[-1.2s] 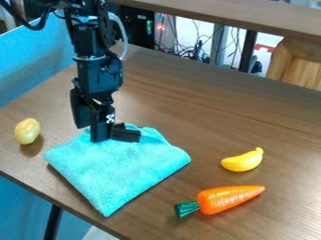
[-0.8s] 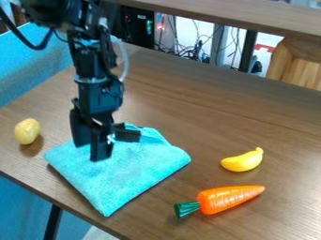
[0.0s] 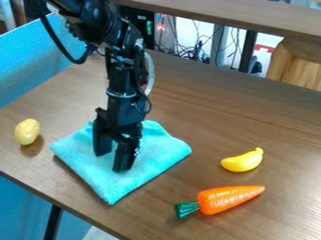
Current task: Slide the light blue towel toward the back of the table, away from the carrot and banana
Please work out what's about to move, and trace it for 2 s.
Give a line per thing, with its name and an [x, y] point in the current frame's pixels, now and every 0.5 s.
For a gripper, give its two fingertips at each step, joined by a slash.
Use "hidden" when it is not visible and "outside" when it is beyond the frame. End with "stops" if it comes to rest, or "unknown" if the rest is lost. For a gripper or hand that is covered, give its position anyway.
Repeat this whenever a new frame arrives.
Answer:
light blue towel: [120, 156] [128, 130] [119, 114] [114, 108] [111, 107]
black robot gripper: [102, 154]/[122, 170] [112, 130]/[133, 142] [103, 116]/[125, 125] [99, 106]/[120, 114] [87, 83]/[110, 91]

